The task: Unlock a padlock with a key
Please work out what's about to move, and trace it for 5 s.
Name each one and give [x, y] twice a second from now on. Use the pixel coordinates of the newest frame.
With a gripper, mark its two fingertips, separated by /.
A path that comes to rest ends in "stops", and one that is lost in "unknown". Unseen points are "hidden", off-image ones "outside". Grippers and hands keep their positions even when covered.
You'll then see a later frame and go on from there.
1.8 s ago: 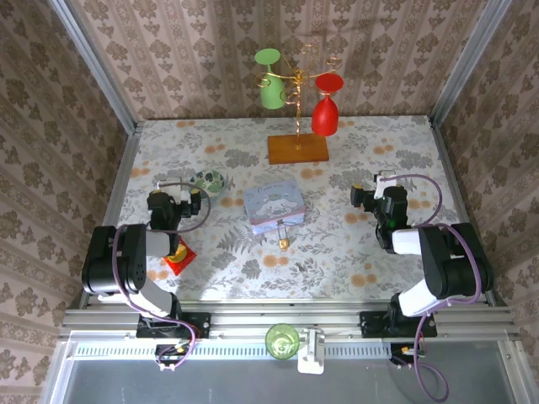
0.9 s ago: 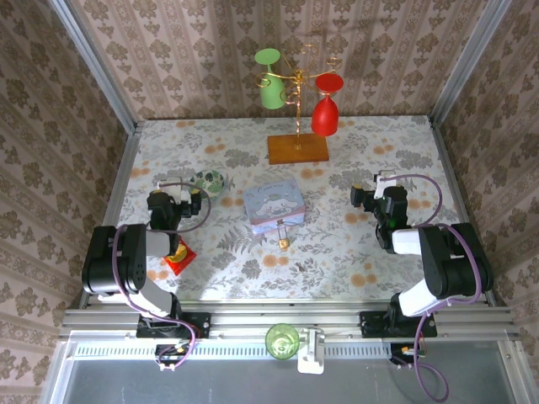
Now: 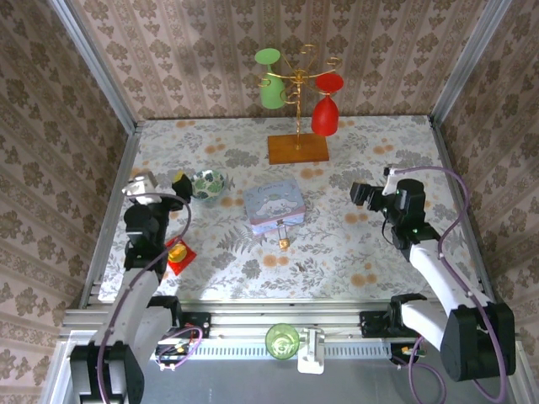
robot's left gripper: [149, 178]/[178, 170] [225, 220]/[248, 219] [253, 249]/[276, 250] [254, 249]/[277, 248] [252, 249]/[275, 247] [265, 254]/[284, 250] [274, 258]/[283, 244] [283, 255]/[282, 236] [287, 251]/[283, 235] [284, 243]/[283, 237] [284, 240]/[283, 240]
robot's right gripper: [355, 183]/[382, 184] [309, 242]/[330, 234] [298, 270]/[305, 265] [298, 271]/[303, 267] [299, 269]/[299, 269] [299, 264]/[299, 264] [297, 260]/[297, 260] [288, 248]/[289, 248] stops

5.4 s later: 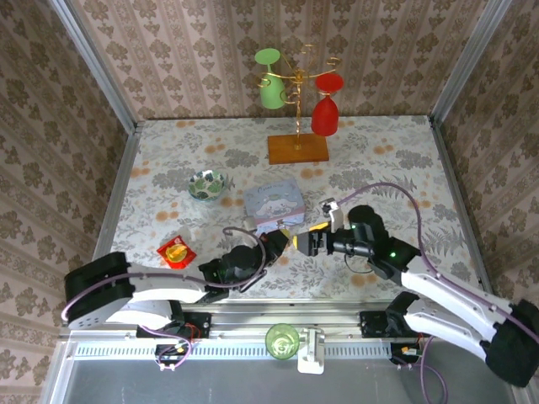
robot's left gripper: [287, 230]/[287, 230] [292, 225]/[293, 225] [297, 224]/[298, 224] [297, 224]/[297, 224] [296, 227]/[296, 227] [294, 226]/[295, 226] [288, 225]/[292, 226] [284, 228]/[290, 229] [288, 228]/[290, 229] stops
robot's right gripper: [292, 240]/[307, 231] [293, 251]/[297, 242] [293, 245]/[294, 241] [295, 243]/[295, 240] [292, 248]/[297, 238] [291, 242]/[293, 237] [294, 240]/[294, 239] [294, 243]/[294, 243] [293, 246]/[294, 246] [293, 246]/[293, 245] [291, 248]/[294, 237]

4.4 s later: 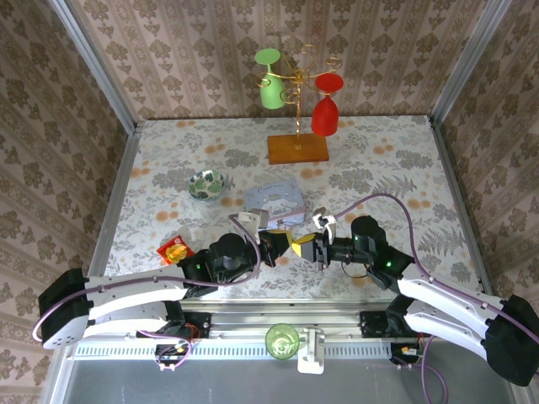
small metal key: [291, 243] hidden hidden hidden hidden [305, 241] [317, 245] [320, 248] [321, 250] [319, 248] [311, 249]
robot's left gripper: [289, 230]/[290, 231] [290, 230]/[290, 230] [292, 228]/[293, 229] [293, 230]/[293, 230] [277, 224]/[291, 228] [264, 239]/[281, 237] [269, 239]/[286, 237] [279, 235]/[294, 232] [282, 233]/[290, 231] [286, 232]/[292, 231] [291, 231]/[292, 231]
robot's right gripper: [293, 246]/[293, 245] [291, 250]/[295, 240] [291, 247]/[291, 242] [292, 243]/[292, 242] [297, 245]/[297, 245] [310, 243]/[310, 243] [318, 249]/[319, 249] [321, 251]/[321, 251] [322, 253]/[323, 253] [320, 252]/[321, 252] [315, 253]/[315, 253]

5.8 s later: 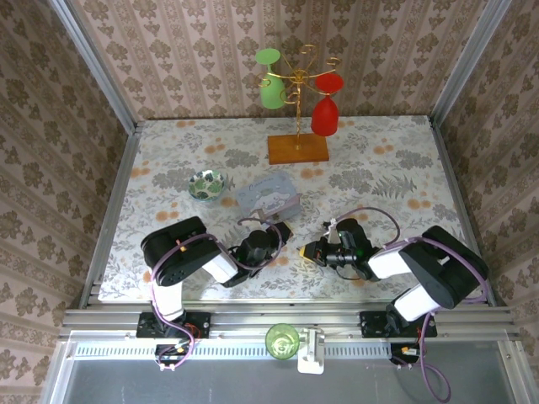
small metal key: [298, 249] [293, 243] [293, 239] [292, 238] [291, 237] [291, 237] [289, 235] [286, 231] [285, 230] [288, 230] [293, 231]
robot's left gripper: [287, 224]/[288, 223] [286, 225]/[287, 224] [285, 225]/[286, 224] [285, 226]/[286, 225] [284, 224]/[285, 222] [283, 223]/[284, 221] [283, 221]/[284, 220] [280, 219]/[281, 218] [277, 215]/[278, 214] [283, 217]/[284, 216] [288, 220]/[288, 219]
robot's right gripper: [300, 253]/[300, 253] [294, 246]/[294, 247] [295, 242]/[295, 243] [295, 242]/[295, 242] [293, 241]/[293, 241] [291, 240]/[291, 240] [290, 239]/[290, 239] [287, 236]/[287, 236] [282, 231]/[283, 232] [289, 235]/[290, 235] [296, 234]/[296, 234]

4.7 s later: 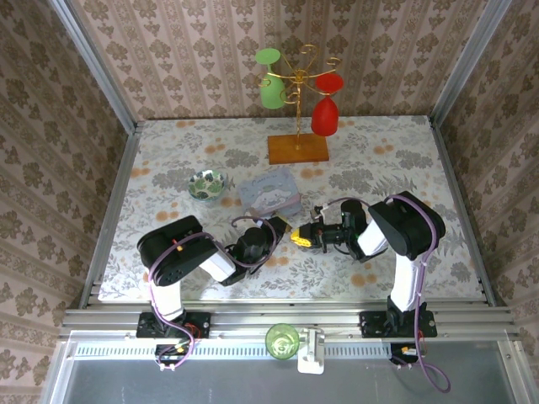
light blue tin box: [270, 196] [273, 198] [272, 197] [272, 196] [272, 194] [273, 194] [274, 195] [277, 195] [280, 195] [281, 194] [285, 195]
small metal key: [291, 231] [294, 231] [292, 230] [292, 227] [291, 222] [293, 223] [294, 225] [297, 225] [297, 221] [297, 218] [301, 222]
robot's left gripper: [285, 219]/[286, 218] [287, 220]/[288, 219] [286, 220]/[286, 219] [285, 213]/[286, 212] [286, 211]/[286, 209] [286, 211]/[287, 209] [289, 215]/[290, 213] [293, 214]/[293, 213] [294, 212]/[295, 210] [293, 205]/[293, 204] [298, 210]/[298, 209]
robot's right gripper: [292, 237]/[292, 237] [294, 235]/[294, 236] [292, 235]/[292, 235] [291, 228]/[291, 228] [291, 226]/[291, 226] [292, 226]/[292, 227] [293, 230]/[293, 230] [298, 229]/[298, 229] [297, 226]/[297, 226] [296, 219]/[297, 224] [301, 224]/[303, 232]

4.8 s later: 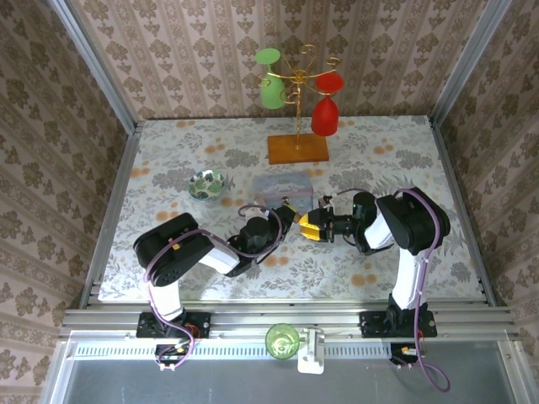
light blue tin box: [283, 194] [289, 196] [298, 202] stops
small metal key: [299, 221] [303, 225] [307, 240] [307, 241] [308, 241] [309, 241] [309, 240] [309, 240] [308, 240] [306, 238] [304, 237]
robot's left gripper: [296, 209]/[296, 207] [302, 216]/[302, 215] [306, 228]/[306, 226] [305, 226]/[306, 225] [306, 227]/[307, 226] [306, 227]/[307, 226] [309, 227]/[310, 226] [308, 227]/[309, 226] [308, 227]/[309, 226] [303, 225]/[304, 223] [304, 225]/[305, 223]
robot's right gripper: [300, 222]/[300, 230] [304, 225]/[308, 233] [310, 227]/[318, 232] [312, 249]/[320, 248] [311, 250]/[314, 250] [307, 249]/[311, 248] [308, 242]/[315, 244] [307, 242]/[309, 243] stops

